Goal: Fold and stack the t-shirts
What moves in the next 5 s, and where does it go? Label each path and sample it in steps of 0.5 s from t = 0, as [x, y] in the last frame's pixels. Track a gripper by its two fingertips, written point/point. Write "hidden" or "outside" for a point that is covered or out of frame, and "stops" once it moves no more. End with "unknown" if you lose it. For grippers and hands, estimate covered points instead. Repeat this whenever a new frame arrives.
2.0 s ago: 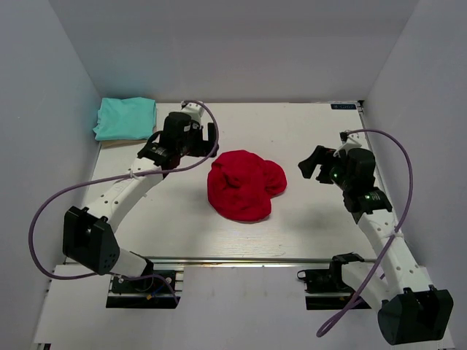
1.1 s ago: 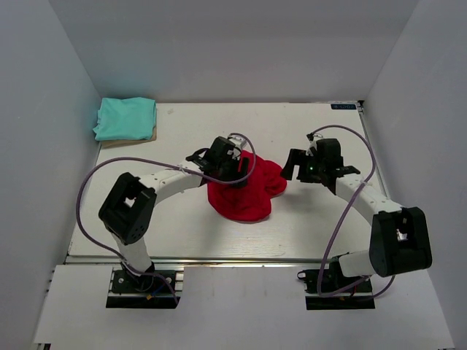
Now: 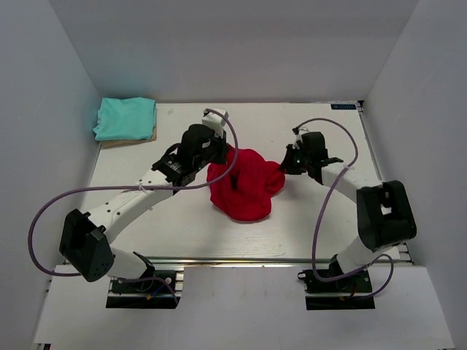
red t-shirt: [244, 183] [261, 134] [272, 119] [266, 138] [252, 168] [249, 174] stops
robot's left gripper: [228, 147]/[228, 147] [199, 112]/[199, 112] [175, 92]/[175, 92] [163, 87]/[163, 87] [185, 142]/[185, 142] [184, 134]/[207, 136] [251, 161]/[268, 176] [260, 188]/[273, 203] [264, 190]/[264, 190] [249, 150]/[249, 150] [218, 134]/[218, 134]
robot's right gripper: [280, 167]/[280, 167] [323, 101]/[323, 101] [364, 72]/[364, 72] [358, 71]/[358, 71] [288, 131]/[288, 131] [278, 125]/[300, 125] [301, 164]/[323, 170] [314, 173]/[336, 181] [312, 178]/[332, 184] [294, 186]/[310, 190] [298, 183]/[298, 183]

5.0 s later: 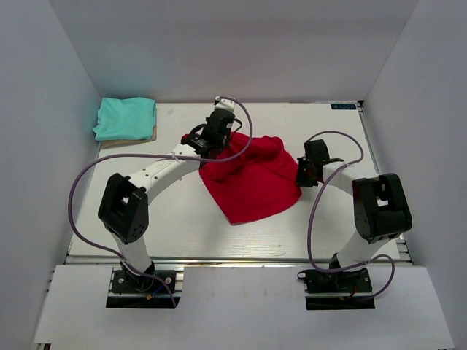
red t-shirt: [248, 176] [249, 152] [249, 124] [247, 140] [252, 167] [247, 172] [246, 171] [249, 137] [243, 120] [239, 125] [246, 125]
robot's left gripper: [220, 135]/[220, 135] [167, 98]/[167, 98] [118, 78]/[118, 78] [85, 88]/[85, 88] [128, 86]/[128, 86] [179, 122]/[179, 122] [187, 111]/[187, 111] [165, 87]/[165, 87] [137, 77]/[137, 77] [76, 64]/[76, 64] [79, 63]/[79, 63]
robot's right gripper: [297, 184]/[297, 184] [333, 124]/[333, 124] [375, 97]/[375, 97] [399, 101]/[399, 101] [369, 101]/[369, 101] [310, 135]/[310, 135] [305, 120]/[305, 120] [328, 92]/[328, 92] [350, 85]/[350, 85] [410, 57]/[410, 57] [415, 54]/[415, 54]

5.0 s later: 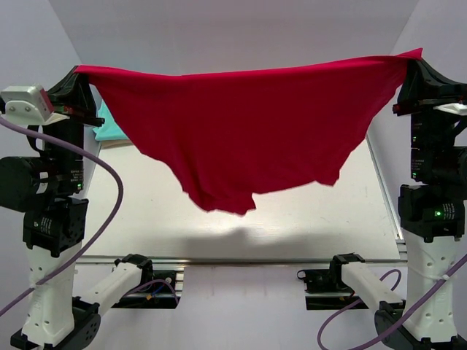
red t-shirt: [247, 125] [250, 113] [246, 110] [245, 136] [247, 176] [238, 182] [237, 182] [238, 177] [238, 170] [238, 167] [238, 165]
robot's left gripper: [80, 63]/[80, 63] [106, 50]/[106, 50] [98, 55]/[98, 55] [70, 75]/[70, 75] [151, 88]/[151, 88] [167, 115]/[188, 113] [169, 127]/[191, 126] [186, 168]/[206, 167] [192, 140]/[210, 138] [195, 131]/[214, 132] [246, 190]/[262, 203]
robot's right gripper: [416, 52]/[416, 52] [394, 46]/[394, 46] [398, 53]/[398, 53] [422, 76]/[422, 76] [334, 95]/[334, 95] [291, 122]/[309, 125] [298, 131]/[317, 136] [283, 176]/[300, 182] [279, 146]/[295, 152] [289, 134]/[308, 139] [317, 159]/[336, 169]

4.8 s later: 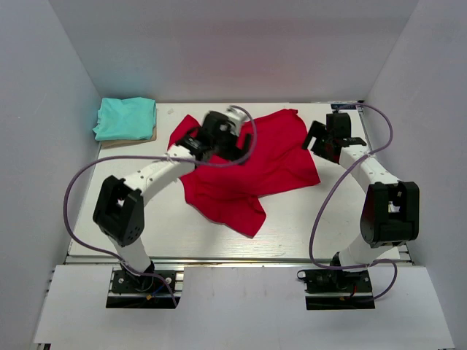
red t-shirt: [238, 165] [238, 165] [238, 165] [238, 165] [238, 165] [236, 168] [234, 174] [234, 180] [233, 181] [232, 180] [238, 187]
robot's left gripper: [228, 148]/[248, 157] [245, 215]/[259, 228] [244, 222]/[249, 226] [244, 223]/[256, 231] [252, 230]/[252, 230] [236, 233]/[236, 233] [214, 234]/[214, 234] [209, 225]/[209, 225] [212, 225]/[212, 225] [210, 222]/[210, 222] [179, 212]/[179, 212]
robot's right gripper: [304, 147]/[324, 155] [321, 158]/[340, 169] [313, 169]/[331, 178] [312, 170]/[330, 180] [311, 171]/[328, 180] [313, 182]/[313, 182] [319, 179]/[319, 179] [312, 175]/[313, 175] [291, 213]/[313, 217] [300, 215]/[300, 215] [327, 187]/[327, 187]

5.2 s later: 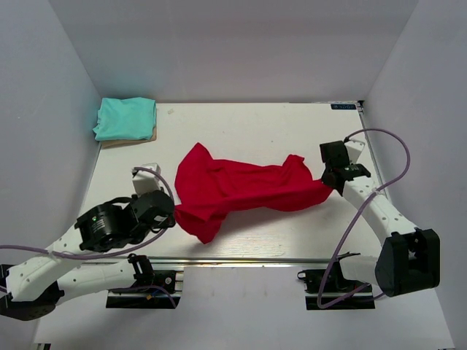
red t-shirt: [241, 190] [252, 168] [248, 133] [250, 149] [252, 165] [251, 168] [246, 156] [243, 149] stops
robot's left gripper: [170, 208]/[170, 208] [159, 164]/[159, 164] [108, 101]/[108, 101] [98, 86]/[98, 86] [195, 105]/[195, 105] [199, 104]/[199, 104] [169, 98]/[187, 94] [183, 109]/[203, 108] [232, 167]/[250, 173] [255, 206]/[267, 216] [257, 212]/[257, 212]
robot's right gripper: [335, 181]/[335, 181] [350, 122]/[350, 122] [393, 69]/[393, 69] [428, 67]/[428, 67] [325, 100]/[325, 100] [306, 112]/[306, 112] [295, 98]/[314, 97] [296, 110]/[316, 111] [299, 166]/[317, 170] [303, 162]/[312, 164] [309, 166]/[311, 167]

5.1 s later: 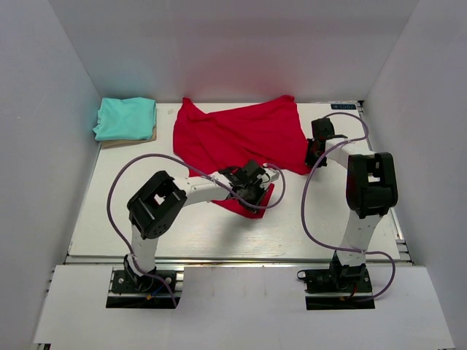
red t-shirt: [243, 149] [242, 160] [253, 177] [257, 192] [257, 192] [257, 192] [259, 190] [262, 189] [252, 170] [258, 165] [258, 164]
robot's left gripper: [256, 213]/[256, 213] [231, 234]/[231, 234] [222, 255]/[222, 255] [210, 261]/[211, 261] [220, 191]/[243, 201] [217, 151]/[237, 153] [225, 147]/[226, 147] [210, 148]/[210, 148] [198, 120]/[198, 120] [200, 126]/[200, 126] [182, 135]/[204, 134]
robot's right gripper: [310, 166]/[310, 166] [322, 162]/[322, 162] [351, 143]/[351, 143] [349, 162]/[364, 167] [332, 153]/[351, 158] [317, 154]/[333, 156] [324, 154]/[324, 154] [338, 136]/[338, 136] [338, 129]/[338, 129] [299, 119]/[319, 120] [294, 141]/[314, 142]

